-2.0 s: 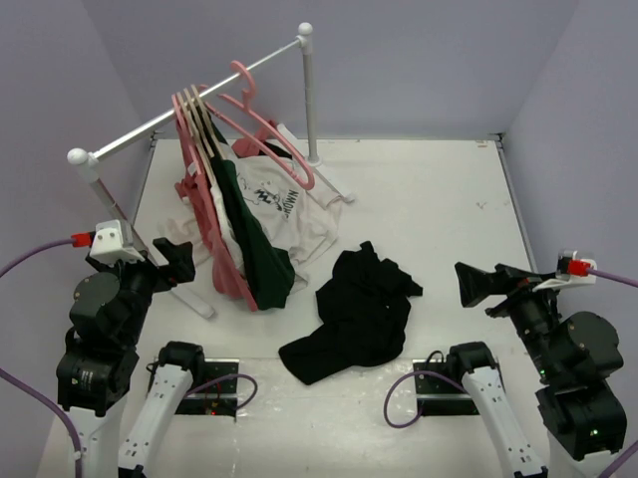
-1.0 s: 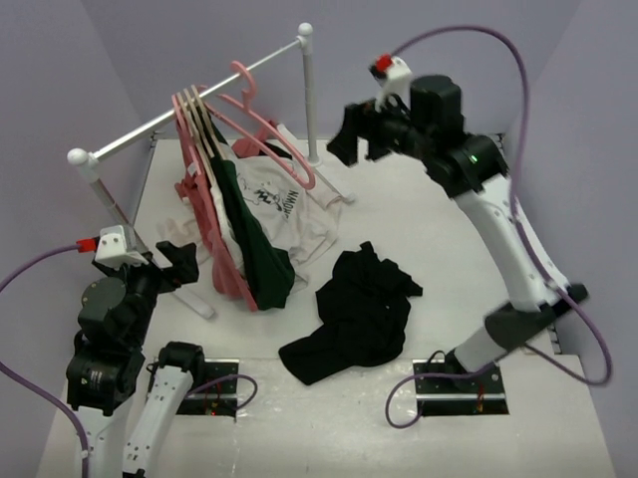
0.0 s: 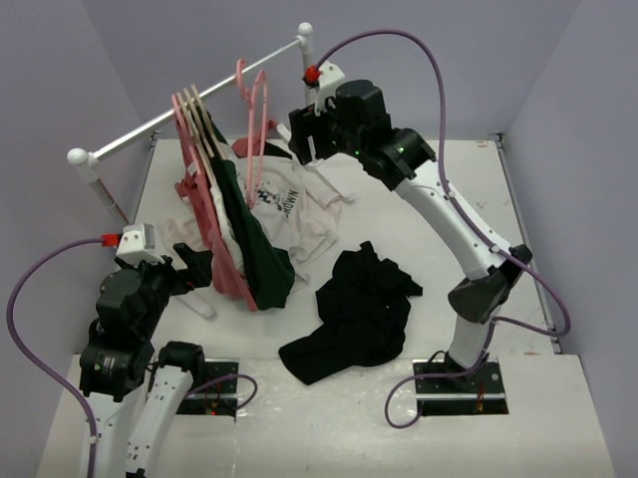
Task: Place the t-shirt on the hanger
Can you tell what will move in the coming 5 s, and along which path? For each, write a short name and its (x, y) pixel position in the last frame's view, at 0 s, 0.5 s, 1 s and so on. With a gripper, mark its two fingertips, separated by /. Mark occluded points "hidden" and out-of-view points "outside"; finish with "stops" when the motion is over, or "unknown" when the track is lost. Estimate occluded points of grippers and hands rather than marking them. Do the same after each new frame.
pink plastic hanger: (255, 130) (253, 132) (253, 129) (265, 122) (284, 119) (406, 152) (498, 182) (469, 194) (466, 196) (469, 194) (464, 196)
black t-shirt: (356, 314) (356, 314) (356, 314) (356, 314) (356, 314) (356, 314) (356, 312) (357, 303) (353, 285) (348, 261) (345, 249)
robot's left gripper: (172, 257)/(209, 251) (174, 257)/(211, 252) (174, 257)/(211, 252) (174, 257)/(211, 253) (175, 231)/(214, 245) (282, 199)/(305, 221) (345, 264)/(364, 280) (358, 285)/(358, 285) (368, 174)/(368, 174) (366, 264)/(366, 264) (307, 205)/(308, 206)
robot's right gripper: (290, 146)/(316, 132) (258, 160)/(284, 147) (284, 171)/(287, 169) (285, 174)/(286, 174) (319, 165)/(320, 165) (447, 216)/(448, 216) (497, 246)/(499, 246) (468, 252)/(469, 252) stops

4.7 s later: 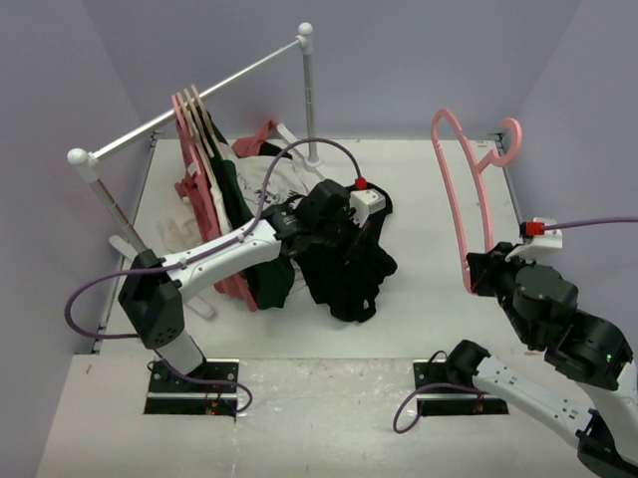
pink plastic hanger: (471, 194) (461, 197) (451, 201) (436, 207) (420, 214) (397, 226) (366, 241) (368, 219) (363, 185) (371, 175) (380, 167)
black t-shirt: (346, 253) (344, 247) (342, 241) (338, 237) (334, 234) (329, 231) (324, 229) (326, 222) (329, 205) (339, 201) (348, 198)
robot's left gripper: (362, 257)/(362, 257) (297, 202)/(307, 203) (359, 209)/(387, 224) (343, 265)/(358, 279) (340, 266)/(340, 266) (297, 186)/(297, 186) (310, 190)/(310, 190) (308, 180)/(308, 180) (336, 136)/(336, 136) (334, 130)/(334, 130) (392, 171)/(392, 171)
robot's right gripper: (470, 253)/(471, 253) (462, 252)/(463, 253) (456, 255)/(457, 255) (454, 256)/(455, 256) (452, 256)/(453, 256) (419, 286)/(419, 286) (405, 301)/(405, 301) (404, 269)/(405, 269) (373, 226)/(374, 226) (398, 220)/(399, 220) (391, 221)/(392, 220)

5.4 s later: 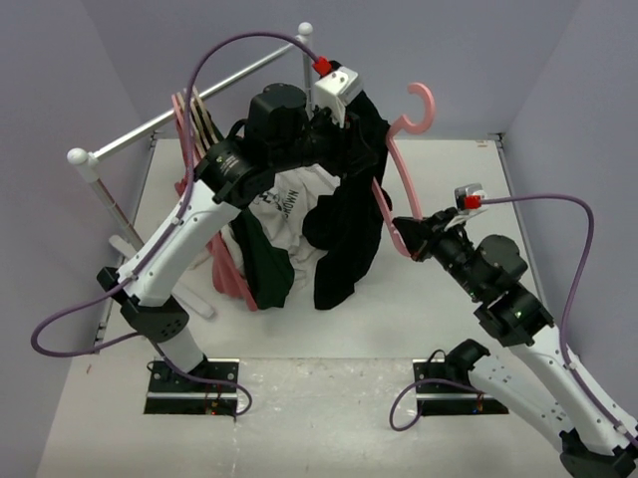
pink plastic hanger: (381, 164) (374, 174) (365, 195) (354, 205) (342, 217) (334, 215) (343, 201) (337, 177) (346, 181) stops
black t-shirt: (349, 194) (342, 191) (339, 210) (335, 223) (334, 237) (335, 239) (330, 234) stops
robot's left gripper: (368, 151)/(376, 156) (311, 102)/(346, 137) (343, 110)/(350, 162) (347, 167)/(341, 203) (334, 198)/(334, 199) (318, 211)/(318, 212) (323, 194)/(323, 196) (325, 179)/(326, 181) (334, 188)/(335, 190) (338, 187)/(339, 189) (340, 188)/(340, 189)
robot's right gripper: (395, 219)/(396, 218) (390, 230)/(391, 229) (393, 253)/(393, 252) (389, 262)/(390, 262) (388, 267)/(388, 266) (385, 252)/(408, 232) (415, 241)/(434, 235) (363, 258)/(379, 256) (360, 229)/(374, 230) (352, 243)/(357, 243) (356, 252)/(357, 252)

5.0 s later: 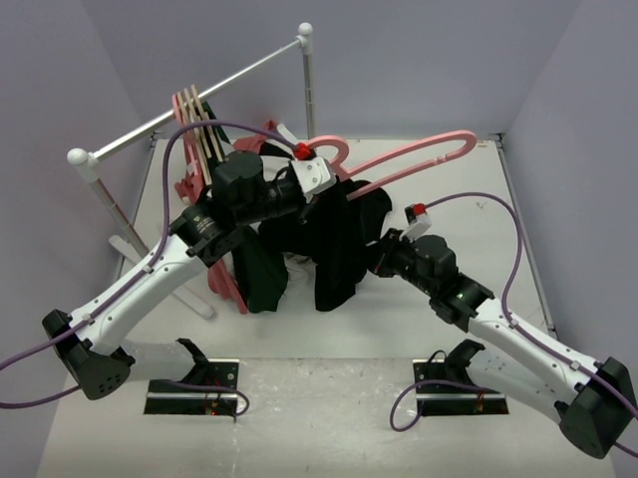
pink plastic hanger: (347, 182) (347, 189) (352, 192) (365, 196) (381, 203) (386, 219) (392, 235) (395, 234) (395, 230) (392, 232) (390, 234)
black t-shirt: (330, 233) (337, 235) (369, 228) (385, 225) (394, 233) (399, 247) (403, 262) (402, 260) stops
robot's left gripper: (340, 188)/(340, 189) (337, 195)/(337, 197) (338, 203)/(338, 205) (346, 211)/(346, 212) (379, 203)/(379, 205) (380, 229)/(380, 230) (375, 241)/(375, 242) (377, 239)/(377, 240) stops
robot's right gripper: (356, 252)/(357, 252) (406, 217)/(406, 217) (473, 180)/(473, 180) (486, 163)/(486, 163) (404, 185)/(404, 185) (415, 203)/(424, 202) (402, 225)/(418, 215) (418, 221)/(420, 220) (409, 226)/(409, 226) (411, 216)/(412, 216) (395, 209)/(396, 209)

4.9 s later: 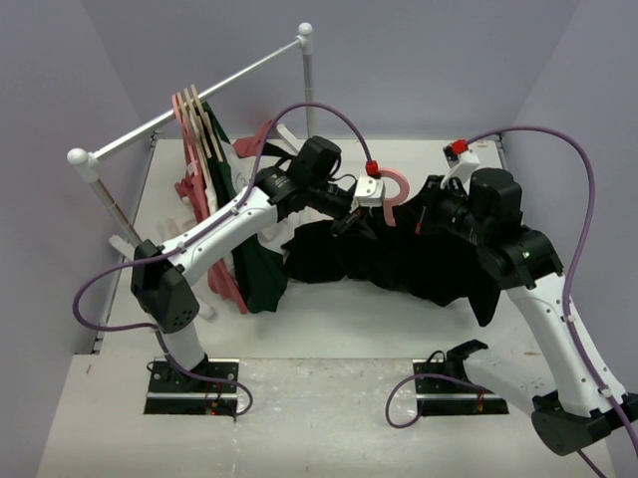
pink plastic hanger: (391, 233) (387, 237) (390, 244) (391, 251) (410, 243) (417, 221) (426, 202) (438, 204) (444, 213) (447, 218) (423, 199)
black t-shirt: (399, 257) (399, 260) (402, 268) (402, 274) (408, 267) (419, 252) (424, 243) (429, 248) (432, 253) (433, 255) (421, 251)
robot's left gripper: (378, 235)/(378, 236) (373, 242)/(373, 243) (377, 247)/(376, 248) (387, 225)/(377, 257) (362, 171)/(366, 214) (351, 127)/(363, 174) (370, 175)/(392, 206) (319, 130)/(347, 147) (351, 173)/(351, 173) (334, 163)/(334, 163) (318, 151)/(329, 180)
robot's right gripper: (396, 209)/(397, 209) (410, 210)/(424, 205) (379, 220)/(390, 208) (382, 217)/(382, 217) (414, 210)/(415, 209) (435, 179)/(436, 178) (447, 120)/(448, 119) (453, 156)/(454, 155) (460, 165)/(460, 165) (467, 172)/(468, 171) (435, 152)/(436, 152)

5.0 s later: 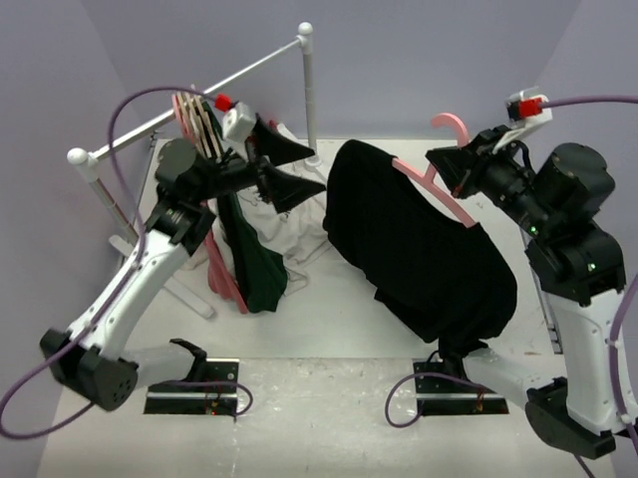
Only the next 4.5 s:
pink plastic hanger: (422, 197) (349, 147) (288, 111) (271, 108) (265, 109) (262, 111) stops
black t-shirt: (420, 251) (358, 210) (307, 179) (295, 176) (292, 177) (291, 178) (294, 184) stops
robot's left gripper: (314, 153)/(325, 185) (226, 189)/(258, 228) (236, 220)/(267, 246) (243, 233)/(271, 262) (247, 236)/(273, 267) (246, 237)/(272, 268) (238, 234)/(267, 262) (212, 227)/(248, 249) (139, 234)/(182, 228) (121, 251)/(163, 239)
robot's right gripper: (430, 151)/(431, 150) (327, 117)/(328, 117) (280, 76)/(281, 76) (258, 75)/(259, 75) (252, 80)/(253, 79) (250, 85)/(251, 84) (245, 110)/(274, 88) (335, 120)/(377, 104) (470, 226)/(512, 230) (463, 257)/(504, 263)

